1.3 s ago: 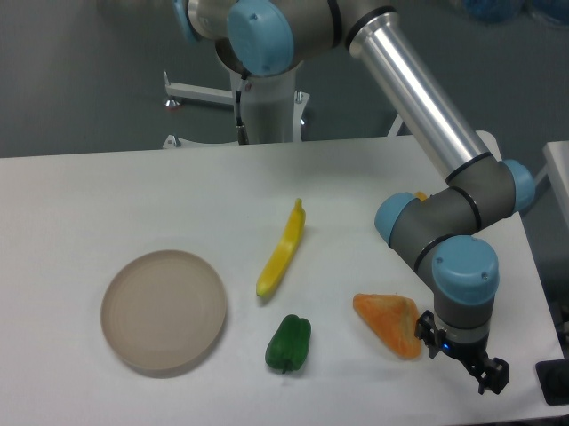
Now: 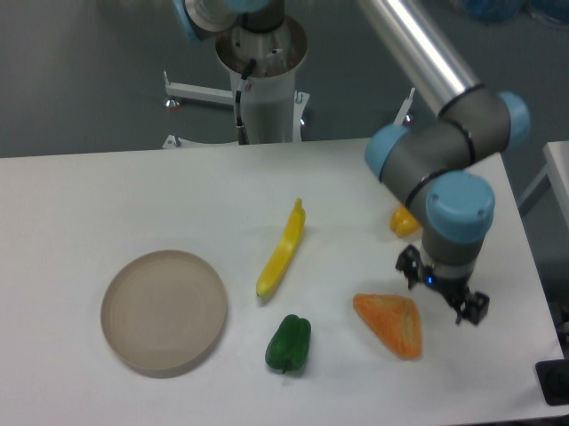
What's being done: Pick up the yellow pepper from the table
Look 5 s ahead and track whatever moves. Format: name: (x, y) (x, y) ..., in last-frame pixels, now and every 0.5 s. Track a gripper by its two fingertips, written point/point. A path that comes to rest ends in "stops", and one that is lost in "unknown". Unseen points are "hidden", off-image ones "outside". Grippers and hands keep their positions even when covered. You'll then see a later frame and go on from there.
yellow pepper: (414, 215) (414, 215) (414, 215) (414, 215) (414, 215) (414, 215) (413, 217) (413, 217) (417, 223) (417, 237) (416, 252)
gripper: (459, 320)/(415, 288) (436, 253)/(396, 222) (426, 226)/(393, 194) (423, 228)/(392, 195) (426, 231)/(396, 198) (427, 230)/(397, 199) (429, 224)/(404, 198) (427, 221)/(408, 202) (435, 224)/(416, 206) (430, 251)/(408, 234) (432, 273)/(409, 255)

